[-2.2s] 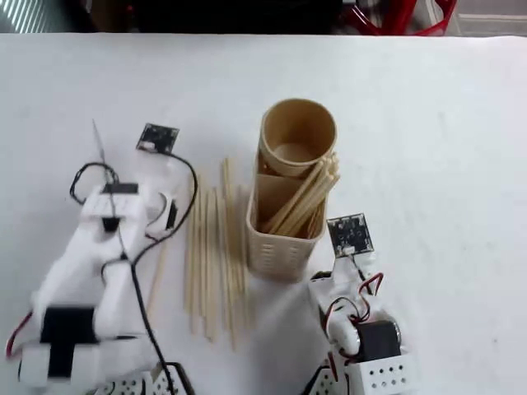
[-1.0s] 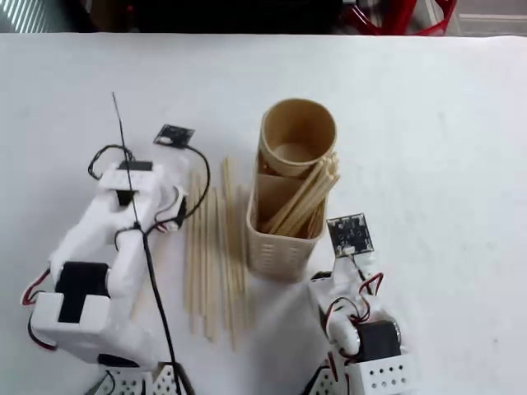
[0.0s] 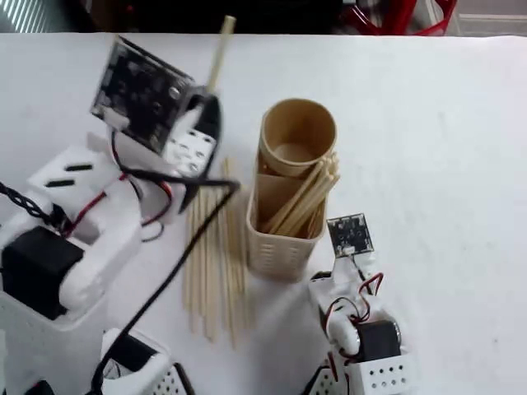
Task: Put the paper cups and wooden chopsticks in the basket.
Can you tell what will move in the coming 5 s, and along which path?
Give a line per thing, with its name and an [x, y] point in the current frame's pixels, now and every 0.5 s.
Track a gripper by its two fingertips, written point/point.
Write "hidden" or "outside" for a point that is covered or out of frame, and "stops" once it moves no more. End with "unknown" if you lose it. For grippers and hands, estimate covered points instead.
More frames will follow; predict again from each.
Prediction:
wooden chopstick: [200, 125] [265, 170] [309, 174] [300, 213] [300, 228] stops
wooden chopstick: [189, 241] [189, 241] [189, 241] [189, 241] [189, 241] [189, 241] [189, 241] [189, 241] [187, 241] [171, 239] [164, 221]
wooden chopstick: [195, 258] [195, 258] [195, 258] [195, 258] [195, 258] [195, 258] [195, 258] [195, 258] [193, 258] [173, 254] [166, 236]
left gripper: [203, 91]/[213, 95] [284, 128]/[294, 137] [335, 131]/[344, 142] [286, 125]/[301, 137] [77, 114]/[95, 113] [170, 197]/[185, 202] [180, 203]/[195, 208] [181, 203]/[200, 210] [184, 203]/[198, 209] [181, 202]/[190, 205] [177, 182]/[186, 184]

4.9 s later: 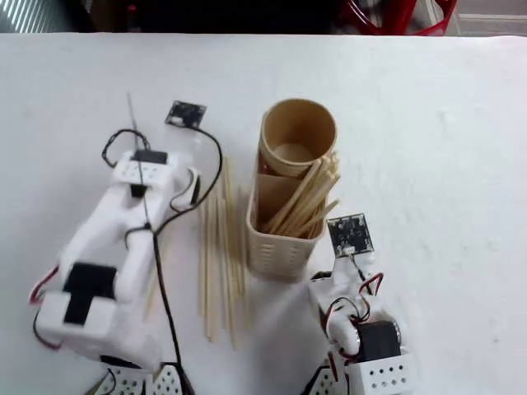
wooden chopstick: [165, 234] [161, 169] [181, 91] [298, 132] [315, 130] [302, 193] [299, 210] stops
wooden chopstick: [166, 249] [166, 181] [184, 103] [295, 141] [310, 139] [300, 215] [297, 235] stops
left gripper: [179, 193]/[187, 196] [171, 135]/[180, 137] [187, 31]/[200, 35] [323, 82]/[335, 90] [339, 84]/[351, 94] [336, 82]/[348, 92] [151, 120]/[167, 121] [130, 155]/[147, 156] [163, 186]/[179, 191] [195, 218]/[211, 225] [194, 219]/[209, 227]

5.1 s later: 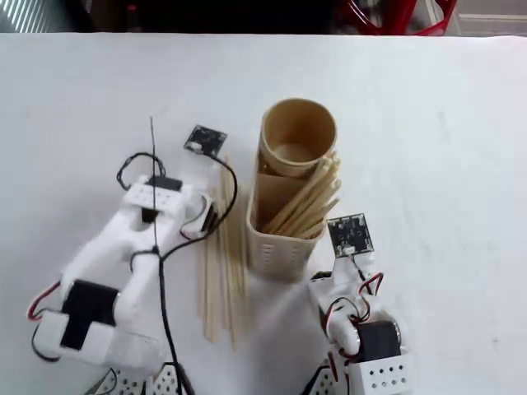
wooden chopstick: [202, 245] [183, 244] [190, 179] [213, 133] [294, 159] [329, 183] [311, 167] [285, 208] [283, 221] [281, 231] [281, 231]
left gripper: [194, 220]/[209, 227] [190, 216]/[197, 218] [195, 153]/[203, 156] [222, 107]/[230, 114] [318, 136]/[326, 146] [353, 169]/[357, 179] [314, 156]/[322, 163] [243, 118]/[262, 128] [200, 157]/[218, 164] [172, 195]/[189, 199] [195, 213]/[212, 220]
right gripper: [324, 276]/[317, 277] [324, 276]/[317, 277] [324, 276]/[317, 277] [324, 276]/[317, 277] [324, 276]/[317, 277] [324, 276]/[317, 277] [324, 276]/[317, 277] [338, 273]/[331, 274] stops

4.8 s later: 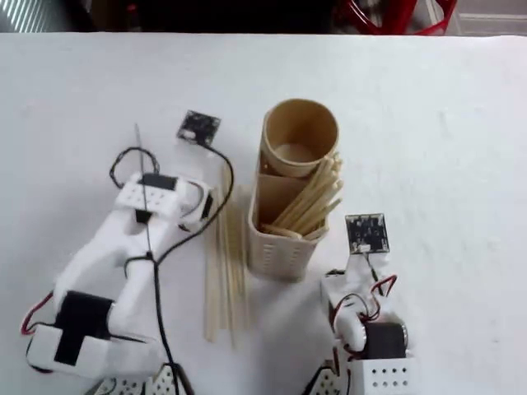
wooden chopstick: [209, 263] [209, 263] [178, 257] [171, 254] [165, 253] [165, 253] [163, 248] [157, 222] [163, 154] [227, 106] [292, 123]
wooden chopstick: [213, 267] [213, 267] [181, 261] [178, 259] [176, 258] [176, 258] [174, 253] [164, 227] [169, 157] [233, 109] [298, 126]
left gripper: [191, 211]/[207, 217] [202, 216]/[220, 223] [198, 210]/[207, 214] [189, 208]/[203, 214] [182, 209]/[199, 218] [179, 225]/[196, 237] [173, 226]/[190, 236] [166, 197]/[179, 204] [171, 127]/[185, 133] [238, 77]/[254, 85] [307, 93]/[320, 105]

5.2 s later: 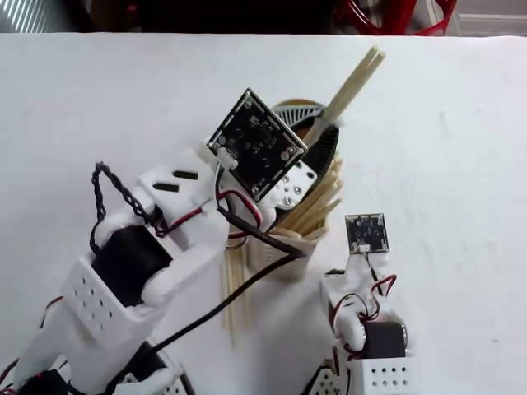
wooden chopstick: [310, 137] [302, 168] [294, 198] [286, 228] stops
wooden chopstick: [315, 142] [310, 174] [304, 207] [298, 239] stops
wooden chopstick: [221, 258] [221, 258] [221, 258] [221, 258] [221, 258] [221, 258] [219, 258] [217, 258] [210, 260] [203, 261] [200, 262]
wooden chopstick: [229, 275] [229, 275] [229, 275] [229, 275] [229, 275] [229, 275] [226, 275] [224, 275] [217, 276] [210, 277] [207, 277]
wooden chopstick: [231, 228] [231, 228] [231, 228] [231, 228] [231, 228] [231, 228] [227, 228] [224, 229] [216, 229] [208, 229] [205, 229]
wooden chopstick: [244, 257] [244, 257] [244, 257] [244, 257] [244, 257] [244, 257] [237, 256] [231, 254] [224, 254] [217, 253] [214, 253]
left gripper: [325, 109]/[338, 123] [285, 140]/[298, 151] [244, 171]/[258, 180] [203, 202]/[218, 209] [207, 209]/[230, 216] [219, 221]/[242, 228] [216, 222]/[239, 229] [212, 224]/[236, 230] [203, 220]/[221, 226] [193, 216]/[207, 222] [191, 214]/[202, 218]

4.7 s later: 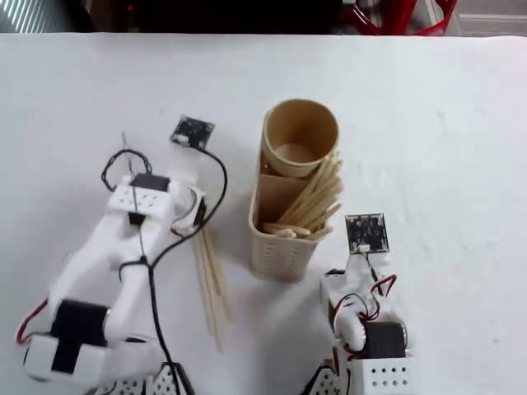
wooden chopstick: [200, 262] [200, 262] [201, 262] [200, 263] [195, 264] [186, 255] [180, 245] [172, 254] [168, 257] [166, 254] [164, 252]
wooden chopstick: [207, 277] [207, 277] [208, 277] [206, 278] [200, 278] [188, 268] [178, 258] [172, 267] [169, 269] [166, 266] [164, 263]
wooden chopstick: [205, 229] [205, 229] [209, 228] [215, 228] [217, 229] [217, 229] [217, 229] [217, 229] [217, 229] [216, 232] [216, 234]
wooden chopstick: [214, 253] [214, 253] [219, 252] [224, 251] stops
left gripper: [189, 215]/[201, 220] [190, 212]/[202, 216] [193, 215]/[208, 221] [197, 220]/[213, 226] [196, 219]/[209, 224] [199, 195]/[210, 200] [203, 170]/[219, 175] [194, 196]/[210, 202] [188, 211]/[204, 218] [190, 209]/[202, 215] [192, 207]/[201, 211]

